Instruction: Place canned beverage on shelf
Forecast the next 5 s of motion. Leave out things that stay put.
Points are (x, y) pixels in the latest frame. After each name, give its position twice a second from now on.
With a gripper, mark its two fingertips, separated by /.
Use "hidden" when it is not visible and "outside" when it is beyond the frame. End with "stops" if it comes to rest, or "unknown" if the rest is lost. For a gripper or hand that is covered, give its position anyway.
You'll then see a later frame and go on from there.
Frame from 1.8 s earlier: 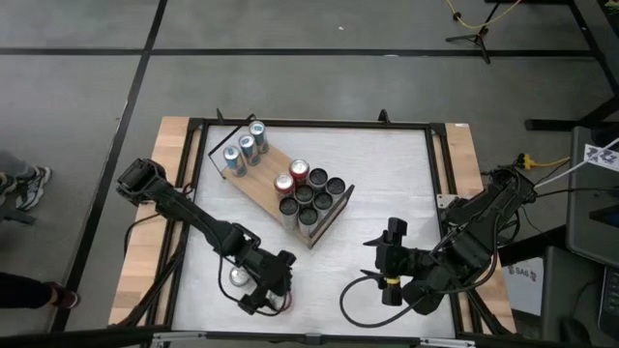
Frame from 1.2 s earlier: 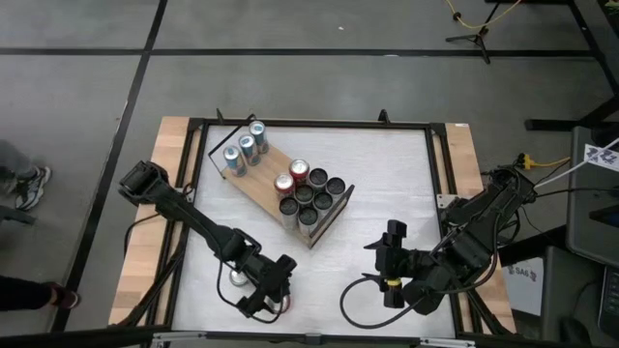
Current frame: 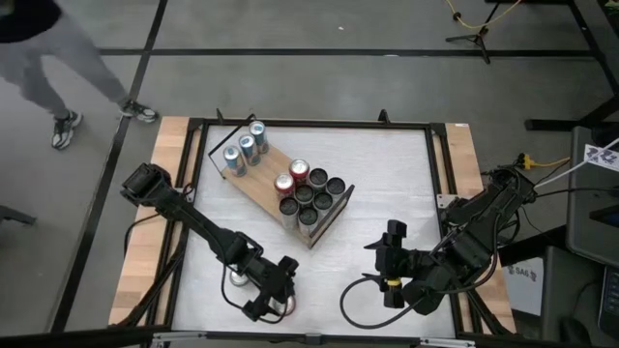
robot's left gripper: (294, 292)/(280, 312) (297, 285)/(283, 309) (298, 290)/(285, 316) (311, 300)/(296, 328) (302, 276)/(300, 310) (287, 288)/(288, 322) (286, 290)/(285, 325) (286, 290)/(285, 325) (284, 296)/(281, 331) stops
robot's right gripper: (363, 272)/(365, 248) (363, 272)/(365, 248) (363, 272)/(365, 248) (363, 272)/(365, 249) (343, 297)/(340, 272) (315, 308)/(310, 283) (310, 327)/(299, 298) (314, 336)/(298, 304) (293, 324)/(281, 294) (290, 317)/(279, 289) (290, 316)/(279, 288)

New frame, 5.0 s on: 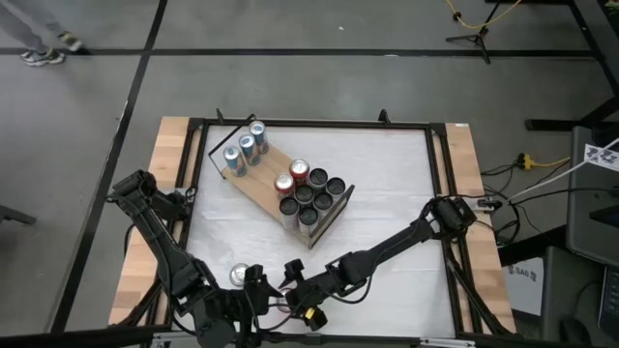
red soda can: (287, 300) (285, 292) (284, 281) (286, 270) stops
robot's left gripper: (284, 296)/(281, 331) (283, 296)/(281, 331) (277, 286)/(275, 320) (266, 273)/(268, 304) (265, 273)/(268, 304) (265, 273)/(268, 304) (265, 273)/(268, 304) (265, 273)/(268, 304) (266, 272)/(270, 303) (269, 269)/(274, 300) (283, 264)/(291, 293)
robot's right gripper: (290, 316)/(279, 288) (285, 308)/(280, 286) (280, 294)/(281, 272) (279, 278)/(285, 257) (284, 279)/(289, 258) (284, 280)/(289, 259) (283, 281)/(288, 260) (283, 285)/(289, 258) (282, 287)/(288, 261) (282, 285)/(288, 257) (315, 287)/(317, 256)

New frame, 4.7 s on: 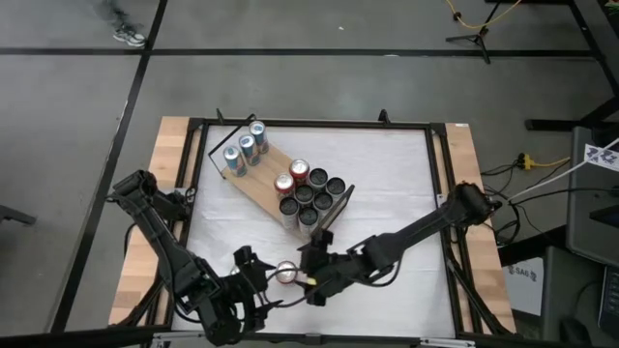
red soda can: (287, 272) (287, 272) (287, 272) (287, 272) (287, 271) (286, 270) (289, 275) (288, 276) (282, 256) (267, 230) (246, 209)
robot's left gripper: (276, 268)/(282, 299) (286, 263)/(295, 291) (282, 258)/(292, 283) (279, 259)/(291, 283) (281, 257)/(293, 280) (283, 259)/(292, 278) (283, 262)/(292, 279) (288, 265)/(295, 285) (278, 245)/(287, 265) (267, 218)/(276, 240) (241, 192)/(251, 211)
robot's right gripper: (292, 281)/(297, 252) (319, 294)/(320, 262) (320, 295)/(320, 263) (320, 295)/(320, 263) (320, 295)/(320, 263) (320, 295)/(320, 263) (324, 298)/(322, 266) (344, 285)/(340, 253) (372, 261)/(367, 228) (386, 242)/(383, 209) (398, 229)/(396, 196)

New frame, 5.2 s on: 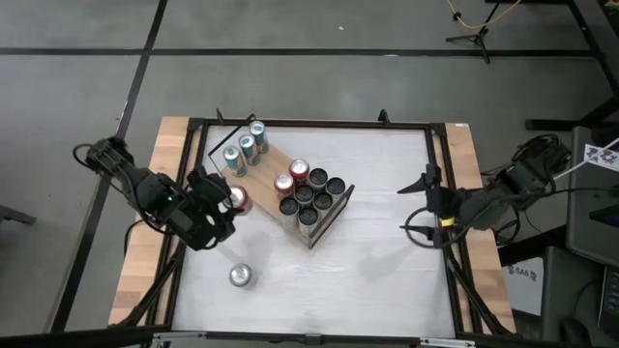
red soda can: (238, 200) (254, 207) (261, 203) (267, 200) stops
robot's left gripper: (233, 188)/(243, 207) (251, 196)/(256, 214) (267, 194)/(268, 212) (270, 191)/(270, 207) (271, 187)/(271, 204) (270, 187)/(271, 205) (270, 187)/(271, 205) (270, 186)/(271, 205) (270, 186)/(271, 205) (269, 183)/(271, 205) (270, 181)/(272, 204)
robot's right gripper: (400, 227)/(398, 194) (395, 238)/(389, 208) (380, 234)/(375, 206) stops

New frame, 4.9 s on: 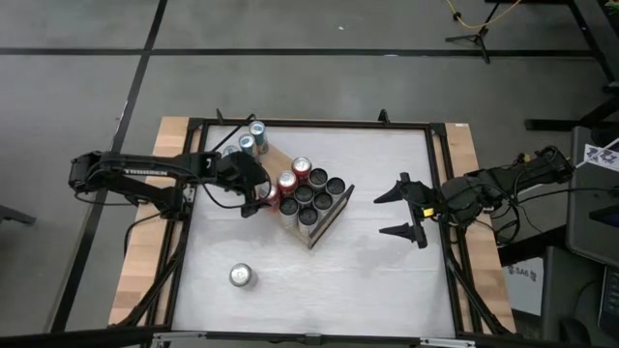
robot's left gripper: (269, 182)/(271, 205) (274, 177)/(274, 201) (270, 201)/(270, 222) (259, 234)/(253, 258) (236, 258)/(230, 286) (238, 258)/(234, 286) (239, 259)/(236, 287) (239, 259)/(236, 287) (240, 258)/(238, 286) stops
robot's right gripper: (379, 231)/(374, 203) (379, 231)/(374, 203) (379, 231)/(374, 203) (380, 232)/(375, 204) (378, 232)/(374, 204) (376, 207)/(380, 180) (382, 198)/(383, 172) (391, 195)/(393, 173) (391, 199)/(392, 179) (388, 203)/(388, 182) (388, 203)/(388, 183)

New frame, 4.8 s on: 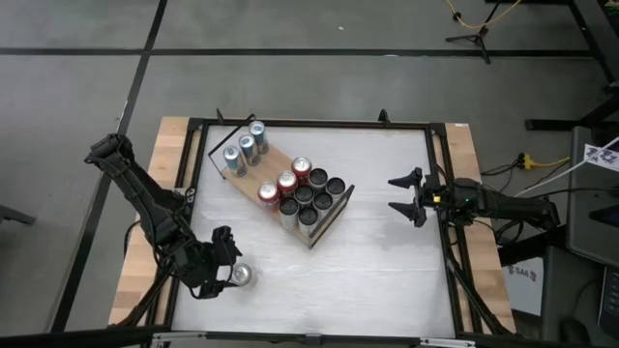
silver can: (243, 276) (243, 276) (241, 277) (245, 268) (254, 251) (258, 244) (259, 244) (259, 244) (259, 244) (261, 249) (264, 251)
robot's left gripper: (242, 256)/(238, 284) (246, 260)/(242, 288) (247, 260)/(245, 288) (247, 261)/(251, 280) (253, 242)/(264, 256) (250, 235)/(264, 244) (251, 237)/(267, 248) (251, 237)/(267, 248) (252, 235)/(270, 249) (257, 238)/(268, 260) (260, 239)/(260, 266)

